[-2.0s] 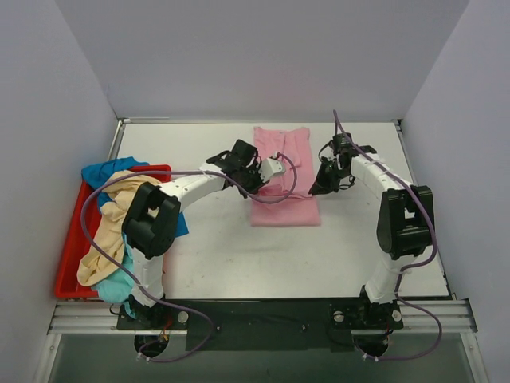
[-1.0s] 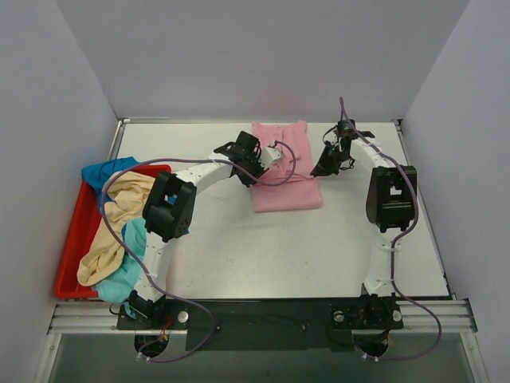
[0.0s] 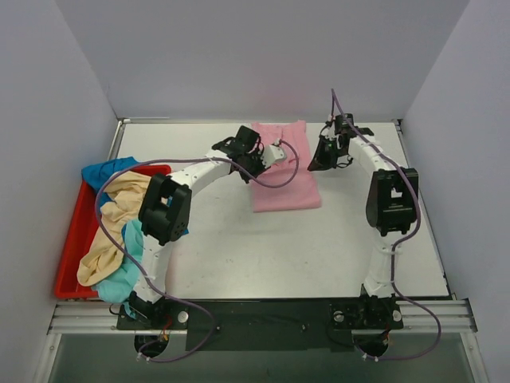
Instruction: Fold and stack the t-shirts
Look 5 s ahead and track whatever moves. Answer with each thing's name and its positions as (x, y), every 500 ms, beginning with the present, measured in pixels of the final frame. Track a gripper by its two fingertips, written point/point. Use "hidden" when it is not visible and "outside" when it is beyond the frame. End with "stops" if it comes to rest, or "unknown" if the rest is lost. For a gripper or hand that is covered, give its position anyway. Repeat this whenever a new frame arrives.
pink t-shirt: (284, 167) (283, 166) (283, 166) (283, 166) (279, 169) (266, 186) (260, 197) (260, 199) (257, 232) (253, 240) (255, 228)
robot's left gripper: (256, 177)/(256, 177) (254, 174)/(254, 174) (251, 176)/(254, 184) (256, 205)/(257, 215) (255, 205)/(255, 205) (233, 225)/(233, 225) (229, 240)/(229, 240) (226, 242)/(226, 242) (214, 275)/(214, 275) (217, 238)/(217, 238) (224, 198)/(224, 198)
robot's right gripper: (309, 169)/(311, 169) (303, 168)/(305, 169) (313, 175)/(325, 178) (307, 195)/(315, 185) (312, 204)/(318, 187) (291, 249)/(288, 229) (289, 250)/(286, 231) (290, 248)/(289, 245) (289, 274)/(289, 271) (293, 241)/(293, 238) (290, 207)/(291, 206)

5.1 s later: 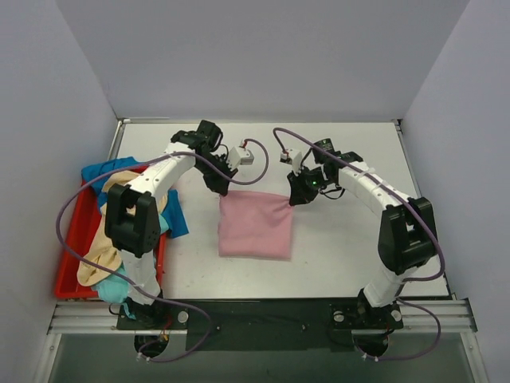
pink t-shirt: (256, 225) (253, 221) (254, 220) (255, 212) (256, 209) (256, 209) (265, 202) (299, 183) (342, 165) (369, 156) (374, 155)
robot's left gripper: (226, 194)/(226, 194) (223, 187)/(227, 193) (222, 182)/(222, 183) (229, 197)/(229, 197) (225, 183)/(230, 187) (217, 195)/(225, 199) (210, 193)/(218, 197) (202, 185)/(211, 189) (197, 182)/(206, 186) (190, 178)/(200, 183) (187, 176)/(197, 182)
robot's right gripper: (290, 204)/(291, 202) (288, 194)/(292, 191) (286, 181)/(288, 181) (279, 192)/(281, 192) (286, 184)/(296, 184) (281, 202)/(292, 204) (287, 199)/(288, 200) (326, 170)/(328, 171) (366, 159)/(368, 159) (395, 150)/(397, 150) (384, 152)/(411, 149)

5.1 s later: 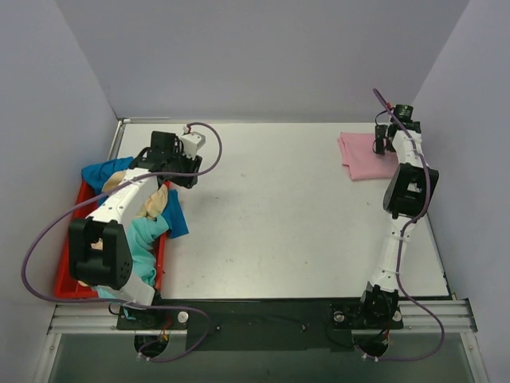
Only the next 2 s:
robot's left gripper: (187, 176)/(197, 181) (175, 187)/(188, 194) (168, 209)/(186, 218) (161, 206)/(186, 213) (163, 208)/(187, 214)
robot's right gripper: (384, 153)/(412, 150) (369, 140)/(401, 143) (338, 203)/(365, 208) (350, 213)/(379, 223) (352, 210)/(381, 219)

